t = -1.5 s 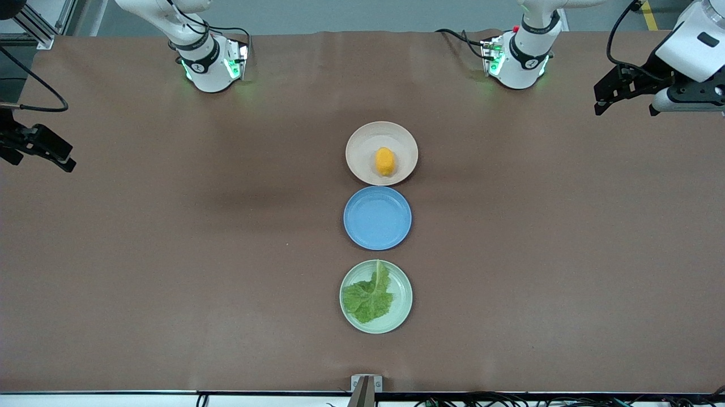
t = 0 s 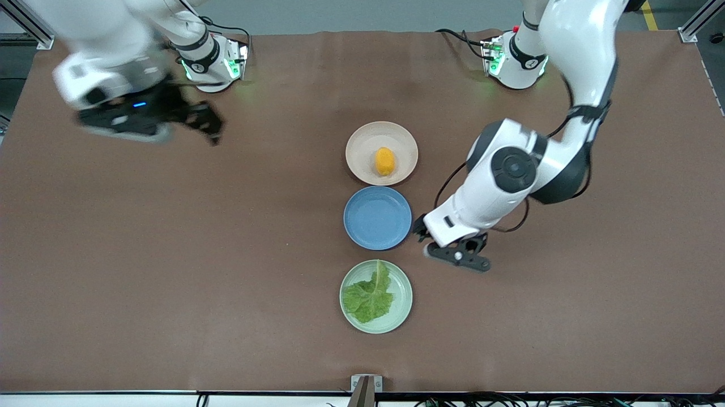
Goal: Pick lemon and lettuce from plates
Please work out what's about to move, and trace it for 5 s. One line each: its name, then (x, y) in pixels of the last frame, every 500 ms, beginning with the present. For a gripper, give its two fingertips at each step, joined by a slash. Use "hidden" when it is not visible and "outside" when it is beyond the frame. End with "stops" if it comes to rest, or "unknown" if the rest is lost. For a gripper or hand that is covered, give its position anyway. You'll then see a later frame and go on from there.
yellow lemon: (385, 162) (385, 162) (385, 162) (385, 162) (385, 162) (378, 159) (328, 149) (216, 155) (154, 197) (145, 231) (156, 245)
green lettuce leaf: (368, 295) (368, 295) (368, 295) (368, 295) (369, 299) (394, 307) (466, 302) (528, 291) (529, 283) (529, 277) (529, 277)
robot's left gripper: (422, 238)/(458, 249) (377, 269)/(408, 278) (371, 277)/(399, 285) (370, 277)/(390, 284) (375, 282)/(381, 284) (396, 288)/(398, 289) (483, 285)/(484, 285) (537, 270)/(539, 271) (528, 260)/(541, 264) (557, 243)/(597, 250) (617, 194)/(666, 198)
robot's right gripper: (169, 136)/(213, 142) (332, 124)/(367, 124) (371, 147)/(400, 144) (369, 160)/(397, 157) (372, 163)/(395, 161) (376, 163)/(393, 161) (322, 137)/(344, 139) (181, 153)/(207, 154) (114, 201)/(137, 200) (134, 233)/(154, 233) (144, 247)/(163, 248)

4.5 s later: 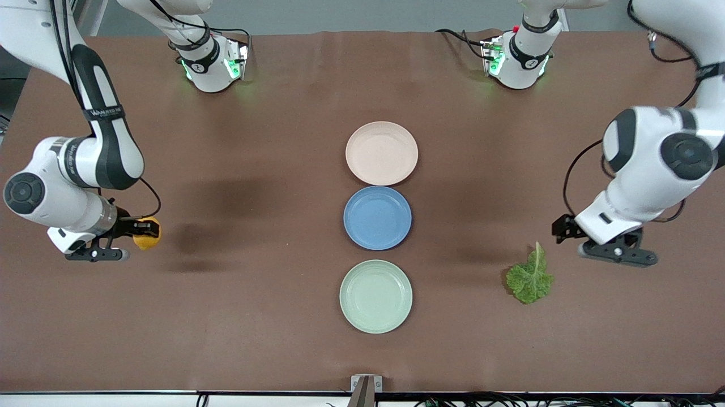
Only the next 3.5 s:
yellow lemon: (146, 233) (156, 246) (163, 249) stops
robot's left gripper: (562, 240)/(602, 246) (619, 191)/(669, 195) (619, 143)/(670, 147) (609, 122)/(659, 125) (601, 122)/(651, 125) (601, 116)/(651, 118) stops
robot's right gripper: (135, 235)/(155, 235) (145, 248)/(163, 249) (149, 251)/(170, 252) (113, 235)/(146, 236) (79, 193)/(118, 196) (70, 165)/(113, 166) (27, 153)/(76, 155) (24, 150)/(73, 152)

